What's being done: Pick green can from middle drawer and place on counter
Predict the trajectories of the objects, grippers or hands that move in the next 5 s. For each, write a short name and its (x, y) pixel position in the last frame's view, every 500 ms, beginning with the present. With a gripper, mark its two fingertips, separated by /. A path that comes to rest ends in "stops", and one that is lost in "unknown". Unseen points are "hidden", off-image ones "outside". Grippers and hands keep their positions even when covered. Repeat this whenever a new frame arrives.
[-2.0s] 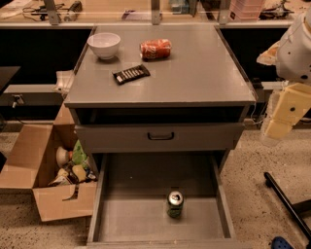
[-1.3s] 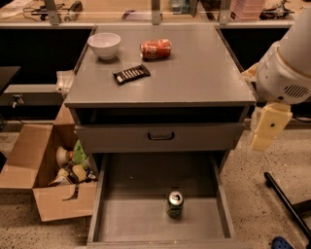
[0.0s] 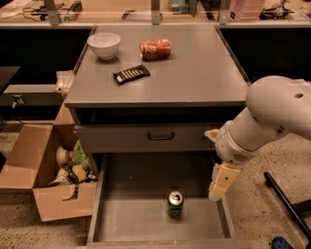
green can: (175, 204) (175, 204) (175, 204) (175, 204) (175, 204) (175, 204) (175, 204) (175, 204) (175, 204) (176, 200) (179, 194)
robot gripper: (213, 198)/(205, 133) (207, 209)/(202, 147) (200, 222)/(198, 163) (192, 228)/(191, 174) (189, 229)/(186, 176) (186, 226)/(182, 175) (182, 223)/(179, 174) (178, 221)/(177, 176) (173, 215)/(174, 185) (174, 208)/(175, 187) (178, 202)/(177, 181)

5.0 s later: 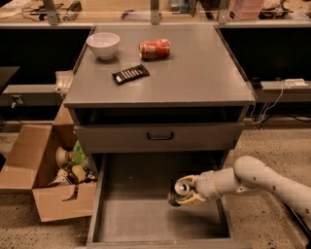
green can: (179, 194) (182, 188) (184, 185) (187, 175) (190, 164) (195, 147) (205, 118) (206, 113) (207, 102) (206, 84) (205, 67)
robot gripper: (178, 202)/(177, 181) (182, 197)/(180, 174) (183, 195)/(182, 171) (186, 185)/(185, 160) (189, 176)/(188, 148) (194, 159)/(193, 131) (204, 130)/(205, 101) (205, 124)/(207, 95) (204, 111)/(208, 85) (202, 91)/(208, 69) (200, 71)/(208, 53)

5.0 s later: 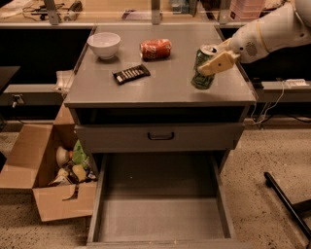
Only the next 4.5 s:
green can: (205, 67) (201, 66) (198, 66) (195, 67) stops
robot gripper: (200, 71)/(208, 53) (196, 70)/(205, 53) (193, 69)/(201, 53) (190, 69)/(198, 53) (189, 70)/(198, 54) (188, 70)/(197, 54) (188, 71)/(197, 53) (189, 76)/(200, 50) (195, 74)/(208, 45) (201, 71)/(215, 42)

